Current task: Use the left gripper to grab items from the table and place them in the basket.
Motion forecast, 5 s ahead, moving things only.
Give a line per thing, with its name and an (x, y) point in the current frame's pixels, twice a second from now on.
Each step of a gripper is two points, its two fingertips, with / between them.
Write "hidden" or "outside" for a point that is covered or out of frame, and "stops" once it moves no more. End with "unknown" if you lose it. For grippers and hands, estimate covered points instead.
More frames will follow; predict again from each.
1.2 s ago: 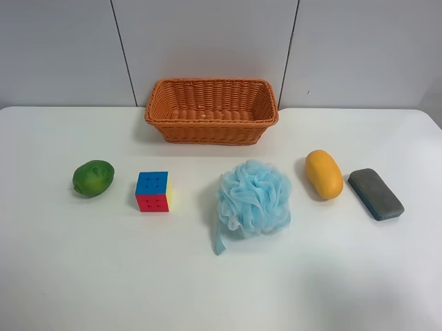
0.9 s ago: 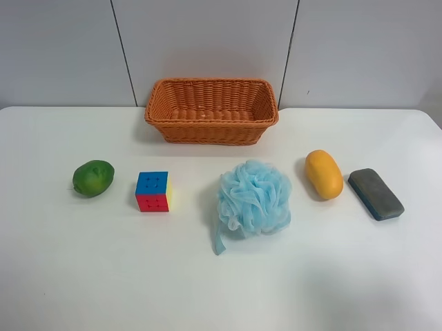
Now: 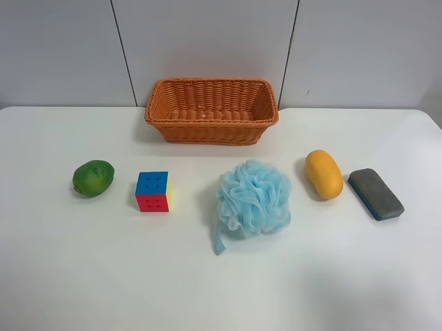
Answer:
Rubik's cube: (153, 192) (153, 192) (153, 192) (153, 192) (153, 192) (153, 192) (153, 192) (151, 191) (146, 164) (148, 100) (163, 92)
black robot gripper: outside outside (25, 138)/(95, 128) (91, 174)/(151, 163) (116, 189)/(172, 177) (124, 200)/(176, 189) (135, 206)/(176, 199) (135, 205)/(171, 199) (129, 178)/(169, 172) (131, 110)/(170, 109) (147, 99)/(182, 101)

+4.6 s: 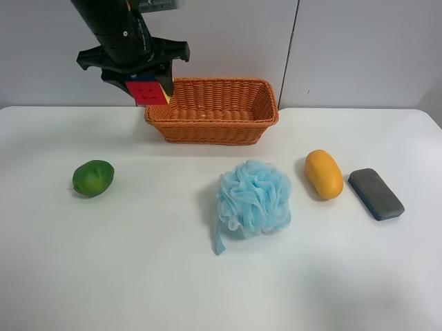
Rubik's cube: (148, 86) (167, 93) (185, 100) (193, 105) (190, 105) stops
black robot gripper: (131, 95)/(171, 96) (150, 100)/(185, 103) (170, 105)/(200, 109) (178, 108)/(212, 114) (172, 105)/(216, 112) (147, 82)/(198, 89) (92, 60)/(153, 69) (30, 100)/(89, 108) (0, 152)/(41, 153) outside outside

